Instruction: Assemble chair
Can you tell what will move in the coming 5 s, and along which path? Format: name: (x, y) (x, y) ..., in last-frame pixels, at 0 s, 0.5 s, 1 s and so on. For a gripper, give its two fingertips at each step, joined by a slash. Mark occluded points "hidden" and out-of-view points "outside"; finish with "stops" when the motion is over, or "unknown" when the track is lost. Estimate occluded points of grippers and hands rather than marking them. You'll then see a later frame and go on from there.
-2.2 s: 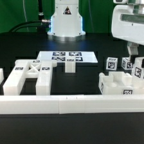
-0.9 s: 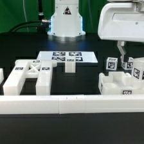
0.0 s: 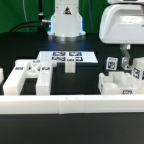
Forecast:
white chair seat: (123, 86) (123, 85) (116, 84) (112, 85) (111, 86) stops
white chair leg: (140, 74) (140, 73) (134, 73) (129, 74) (127, 75) stops
gripper: (132, 64)/outside (138, 65)/outside (130, 64)/outside (121, 64)/(134, 66) (111, 42)/(142, 44) (102, 38)/(132, 40) (80, 40)/(108, 41) (58, 46)/(84, 48) (57, 51)/(81, 51) (58, 52)/(82, 52) (57, 53)/(80, 54)

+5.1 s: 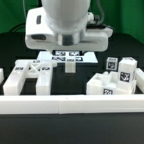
white chair leg: (70, 64) (70, 64) (70, 64) (70, 64) (70, 64) (70, 64) (70, 64) (71, 49) (71, 53) (78, 52) (90, 50)
gripper: (56, 53)/(79, 54) (57, 57)/(80, 57) (57, 57)/(80, 58) (59, 61)/(82, 60) (63, 63)/(85, 63) (60, 65)/(81, 66) (66, 65)/(75, 65) (67, 50)/(78, 50) (65, 51)/(76, 51) (73, 47)/(86, 48) (86, 46)/(99, 47)

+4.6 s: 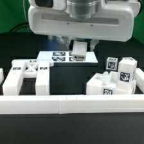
white chair leg: (80, 51) (93, 50) (96, 58) (101, 64) (102, 63) (98, 65) (97, 68) stops
gripper: (74, 49)/(87, 50) (88, 45)/(101, 45) (90, 52)/(104, 53) (98, 55)/(111, 55) (97, 55)/(111, 55) (91, 56)/(104, 57) (93, 60)/(106, 61) (88, 61)/(111, 62) (82, 53)/(113, 53) (83, 52)/(115, 52) (80, 53)/(110, 54)

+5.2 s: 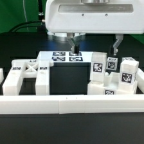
white chair leg: (98, 68) (98, 68) (98, 68) (98, 68) (98, 68) (97, 68) (95, 69) stops
gripper: (80, 53)/(110, 54) (84, 57)/(112, 58) (92, 57)/(105, 58) (93, 57)/(105, 58) (94, 57)/(104, 59) (93, 57)/(98, 60) (95, 57)/(95, 60) (96, 55)/(101, 61) (89, 56)/(107, 61) (85, 59)/(112, 62) (83, 61)/(112, 62)

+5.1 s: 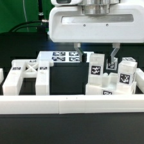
white chair seat: (111, 87) (111, 87) (112, 86) (114, 86) (115, 85) (115, 85) (115, 85) (114, 85) (114, 85) (117, 85) (120, 84)
white chair leg: (126, 77) (126, 77) (127, 76) (130, 75) (133, 74) (133, 74) (133, 74) (131, 74) (131, 74) (134, 72) (137, 71)
white chair leg: (96, 70) (95, 69) (96, 69) (100, 69) (102, 69) (102, 69) (102, 69) (101, 69) (100, 69) (102, 69) (105, 69)
gripper: (86, 61)/(109, 62) (91, 62)/(104, 62) (95, 61)/(104, 63) (101, 60)/(106, 64) (93, 60)/(114, 65) (88, 61)/(116, 64) (87, 63)/(117, 62) (94, 63)/(107, 62) (94, 63)/(107, 63) (97, 62)/(108, 64) (102, 61)/(108, 65)

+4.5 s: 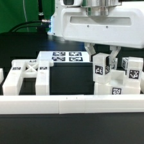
white chair seat: (117, 85) (120, 84) (121, 83) stops
white chair leg: (134, 72) (137, 71) (139, 70) stops
white chair leg: (102, 69) (105, 69) (109, 69) (109, 69) (109, 69) (109, 69) (109, 69) (110, 69) stops
gripper: (97, 62)/(108, 64) (102, 61)/(108, 65) (107, 61)/(110, 65) (104, 60)/(119, 67) (99, 61)/(123, 66) (98, 62)/(121, 64) (104, 62)/(115, 64) (108, 61)/(114, 65) (107, 61)/(114, 66) (101, 60)/(121, 67) (97, 62)/(125, 65)

